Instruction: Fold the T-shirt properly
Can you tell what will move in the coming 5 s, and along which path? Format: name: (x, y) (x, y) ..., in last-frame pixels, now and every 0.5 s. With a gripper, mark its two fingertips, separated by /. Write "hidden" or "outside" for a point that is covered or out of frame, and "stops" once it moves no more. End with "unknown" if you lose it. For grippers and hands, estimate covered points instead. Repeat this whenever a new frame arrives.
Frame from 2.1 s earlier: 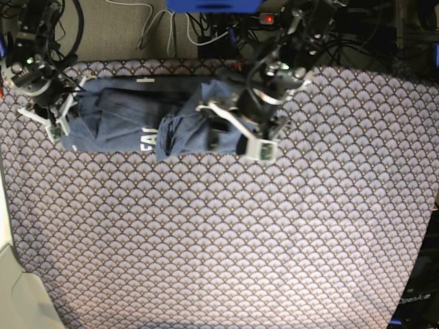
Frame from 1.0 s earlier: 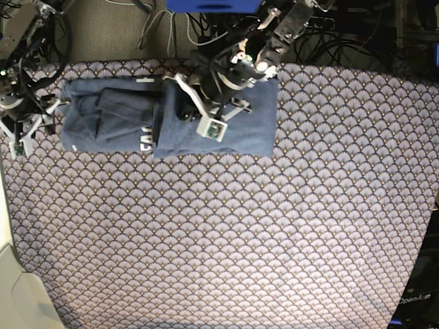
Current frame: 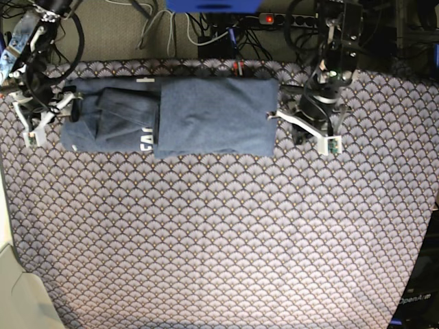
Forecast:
blue T-shirt with white lettering: (171, 116) (171, 116) (177, 116) (183, 115) (189, 115) (205, 120) (215, 120) (225, 120) stops
robot's left gripper: (293, 143)/(293, 143) (291, 144)/(290, 144) (291, 142)/(291, 142) (292, 139)/(292, 139) (293, 133)/(293, 133) (293, 131)/(293, 132) (292, 132)/(292, 132) (292, 140)/(292, 140) (330, 120)/(329, 120) (332, 121)/(331, 121) (337, 119)/(336, 119)
robot's right gripper: (76, 118)/(55, 119) (78, 122)/(59, 122) (75, 115)/(73, 115) (61, 120)/(58, 120) (118, 120)/(115, 121) (181, 143)/(179, 145) (229, 128)/(227, 130) (260, 128)/(259, 129) (280, 126)/(279, 128) (286, 124)/(276, 136) (280, 147)/(268, 165)

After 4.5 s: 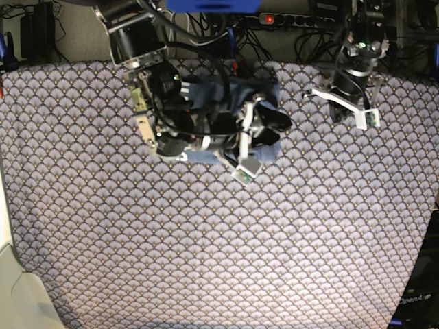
robot's left gripper: (332, 121)/(331, 121) (337, 119)/(336, 119) (309, 155)/(309, 155) (266, 139)/(266, 139) (271, 139)/(270, 139) (275, 137)/(274, 137) (275, 137)/(275, 137) (276, 137)/(276, 137) (272, 155)/(272, 155) (266, 107)/(266, 107) (267, 89)/(267, 89)
robot's right gripper: (286, 124)/(276, 136) (280, 147)/(268, 165) (199, 145)/(198, 146) (191, 130)/(190, 132) (189, 114)/(188, 115) (169, 121)/(168, 122) (204, 142)/(203, 143) (213, 119)/(212, 120) (207, 128)/(206, 130) (147, 146)/(146, 147) (136, 143)/(135, 144)

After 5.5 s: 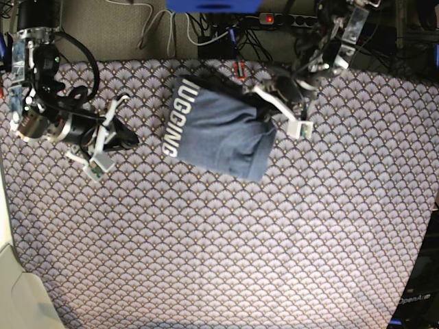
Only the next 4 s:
blue T-shirt with white lettering: (219, 130) (212, 150) (211, 151) (213, 152) stops
robot's left gripper: (258, 114)/(258, 114) (255, 193)/(255, 193) (289, 151)/(289, 151) (267, 174)/(266, 174) (242, 195)/(242, 195) (296, 182)/(296, 182) (307, 39)/(306, 39) outside (293, 5)/(293, 5)
robot's right gripper: (136, 143)/(135, 144) (135, 135)/(134, 136) (129, 151)/(128, 152) (160, 135)/(160, 136) (184, 108)/(183, 109) (133, 117)/(133, 118) (83, 48)/(82, 48) (122, 6)/(121, 6) (136, 11)/(135, 11)

